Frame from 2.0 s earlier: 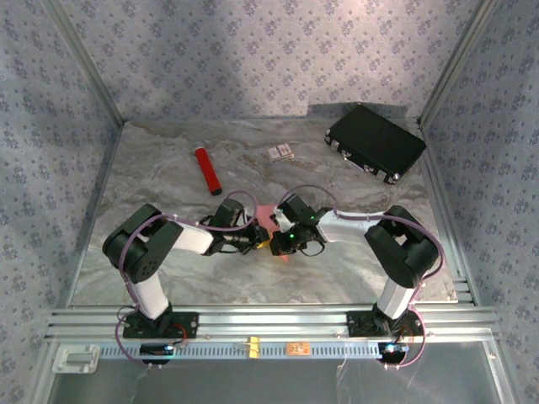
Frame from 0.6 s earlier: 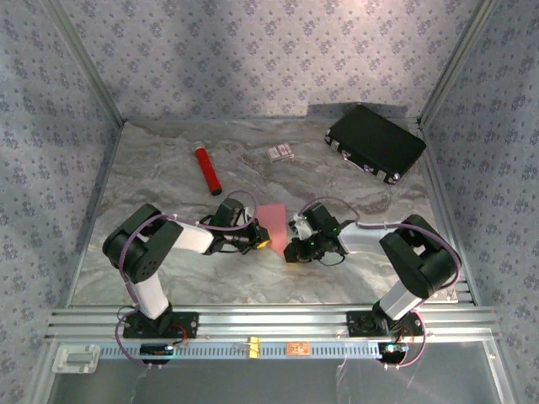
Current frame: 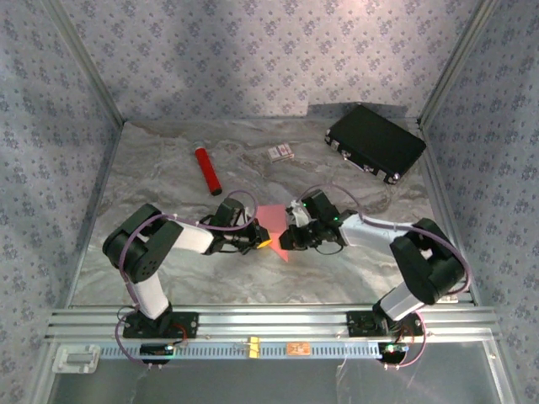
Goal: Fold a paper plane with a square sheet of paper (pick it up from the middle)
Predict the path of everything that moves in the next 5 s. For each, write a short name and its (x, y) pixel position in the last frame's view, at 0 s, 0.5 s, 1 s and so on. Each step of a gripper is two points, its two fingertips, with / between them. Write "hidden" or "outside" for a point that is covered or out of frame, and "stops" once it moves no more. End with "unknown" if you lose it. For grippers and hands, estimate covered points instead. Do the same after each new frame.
robot's left gripper: (270, 240)/(270, 240) (271, 239)/(271, 239) (273, 238)/(273, 238) (274, 242)/(274, 242) (264, 234)/(264, 234) (258, 229)/(258, 229) (256, 219)/(257, 219) (269, 233)/(269, 233) stops
robot's right gripper: (279, 247)/(280, 247) (280, 251)/(281, 251) (281, 251)/(281, 251) (281, 251)/(281, 251) (281, 251)/(281, 251) (281, 251)/(281, 251) (281, 251)/(281, 251) (281, 251)/(281, 251) (270, 241)/(270, 241) (274, 245)/(275, 245) (283, 250)/(284, 250)

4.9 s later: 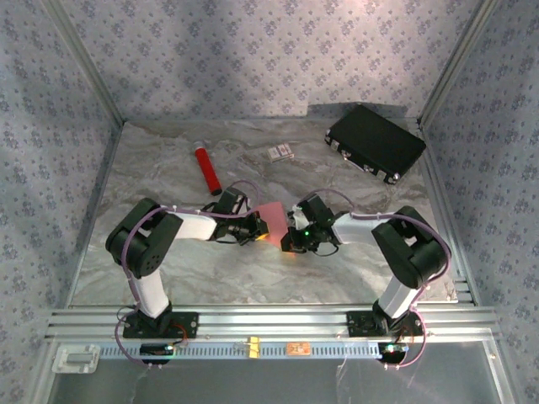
robot's left gripper: (268, 233)/(268, 233) (268, 233)/(268, 233) (269, 232)/(269, 232) (269, 229)/(269, 228) (270, 234)/(270, 234) (258, 227)/(258, 227) (253, 220)/(255, 219) (242, 219)/(248, 214) (231, 221)/(238, 215) (234, 227)/(242, 220) (242, 226)/(250, 219)
robot's right gripper: (282, 249)/(282, 249) (291, 256)/(292, 256) (292, 247)/(292, 247) (288, 250)/(288, 250) (288, 250)/(288, 250) (288, 250)/(288, 250) (288, 245)/(288, 245) (283, 231)/(283, 231) (284, 236)/(285, 236) (289, 224)/(290, 225) (287, 225)/(292, 227)

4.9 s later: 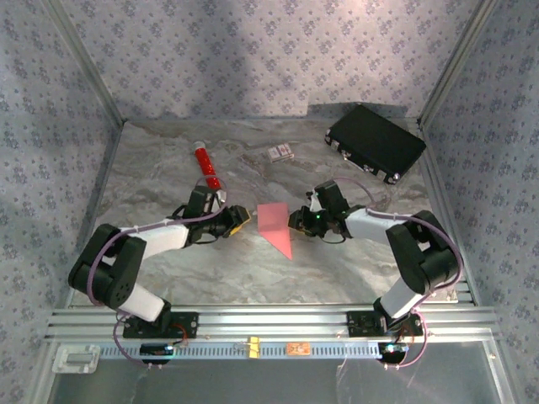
robot's left gripper: (241, 225)/(249, 218) (244, 228)/(252, 220) (244, 228)/(252, 220) (245, 229)/(253, 221) (246, 230)/(254, 222) (250, 226)/(258, 218) (258, 221)/(265, 214) (265, 216)/(268, 212) (268, 212)/(268, 212) (267, 221)/(267, 221) (269, 217)/(273, 213)
robot's right gripper: (289, 224)/(293, 227) (284, 226)/(288, 228) (286, 230)/(290, 232) (286, 230)/(291, 232) (287, 229)/(289, 230) (290, 227)/(291, 227) (291, 226)/(291, 226) (293, 228)/(293, 228) (292, 227)/(296, 228) (296, 221)/(307, 223) (298, 229)/(310, 227)

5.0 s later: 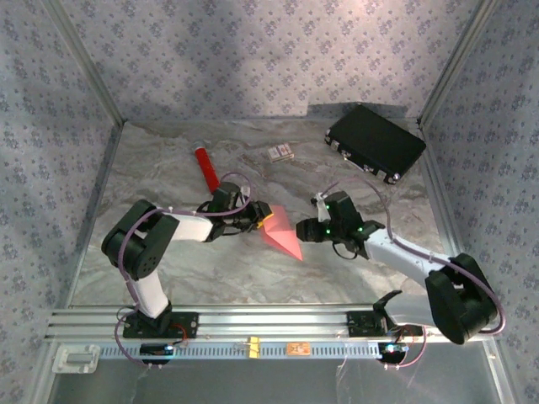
robot's right gripper: (298, 229)/(310, 227) (285, 245)/(294, 236) (286, 249)/(294, 240) (288, 246)/(293, 240) (289, 246)/(293, 241) (290, 244)/(292, 243) (290, 243)/(290, 242) (289, 242)/(289, 242) (288, 240)/(288, 240) (282, 239)/(282, 239) (281, 239)/(282, 239)

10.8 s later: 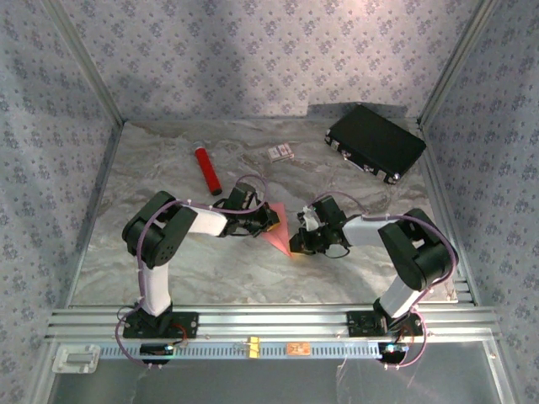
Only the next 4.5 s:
robot's right gripper: (289, 250)/(290, 251) (290, 253)/(291, 253) (291, 254)/(291, 254) (292, 256)/(293, 256) (292, 257)/(293, 258) (292, 258)/(293, 258) (292, 259)/(293, 259) (292, 259)/(293, 259) (294, 261)/(295, 261) (297, 255)/(297, 255)

